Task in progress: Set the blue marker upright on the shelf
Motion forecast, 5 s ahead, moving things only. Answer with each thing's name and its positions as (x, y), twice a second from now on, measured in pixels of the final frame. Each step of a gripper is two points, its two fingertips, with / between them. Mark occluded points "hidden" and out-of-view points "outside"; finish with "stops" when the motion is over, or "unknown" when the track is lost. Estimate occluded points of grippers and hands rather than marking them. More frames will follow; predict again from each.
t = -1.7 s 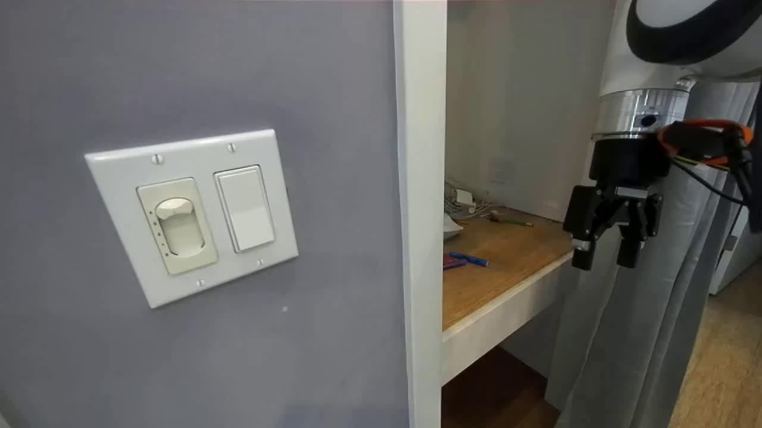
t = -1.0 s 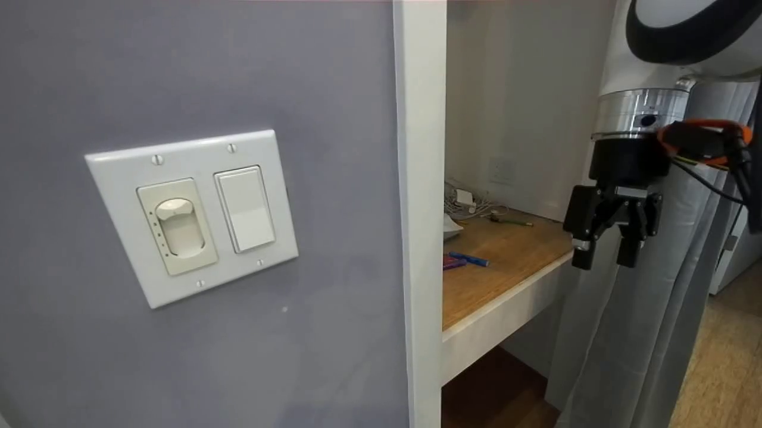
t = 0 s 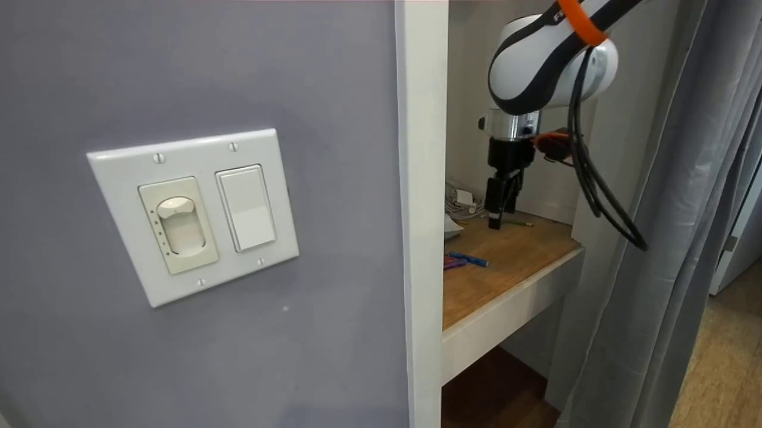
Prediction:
blue marker: (469, 258) (469, 258) (469, 258) (469, 258) (469, 258) (469, 258) (469, 258) (469, 258) (470, 258) (476, 249) (481, 228)
gripper: (509, 211)/(495, 226) (503, 215)/(495, 233) (498, 220)/(491, 237) (497, 225)/(489, 243) (486, 237)/(481, 257) (478, 238)/(474, 256) (475, 249)/(473, 256) (474, 251)/(472, 260) (471, 252)/(470, 259) (478, 249)/(478, 253) (484, 224)/(482, 227)

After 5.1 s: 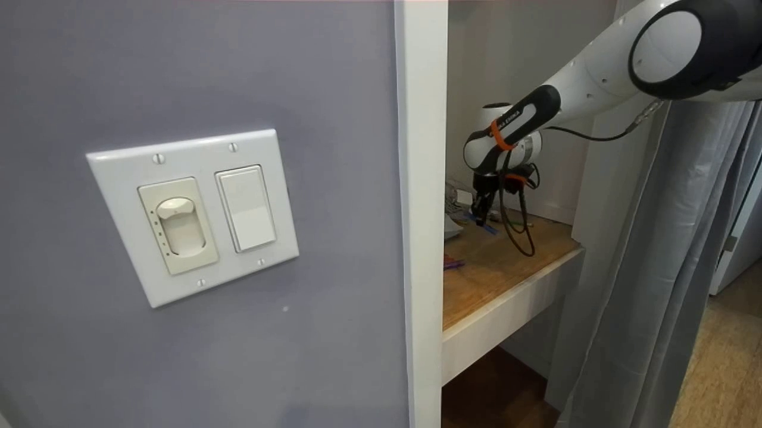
blue marker: (481, 222) (469, 217) (469, 211) (469, 206) (467, 209) (464, 216) (461, 219) (459, 223) (459, 227) stops
gripper: (483, 221)/(480, 224) (471, 216)/(468, 217) (470, 207)/(466, 208) (471, 207)/(467, 208) (469, 209)/(466, 211) (464, 218)/(460, 220) (463, 221)/(459, 223) (460, 225)/(457, 226) (461, 228)/(458, 229) stops

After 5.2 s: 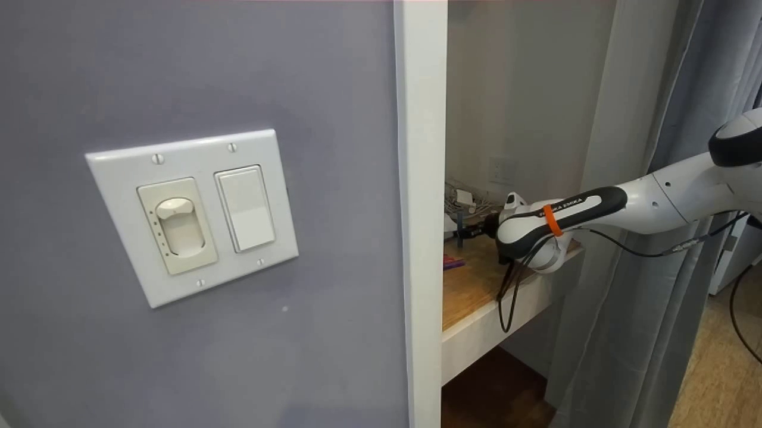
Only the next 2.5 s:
gripper: (466, 230)/(454, 235) (468, 229)/(454, 235) (473, 230)/(457, 238) (485, 228)/(471, 237) (497, 222)/(483, 229) (502, 212)/(489, 219)

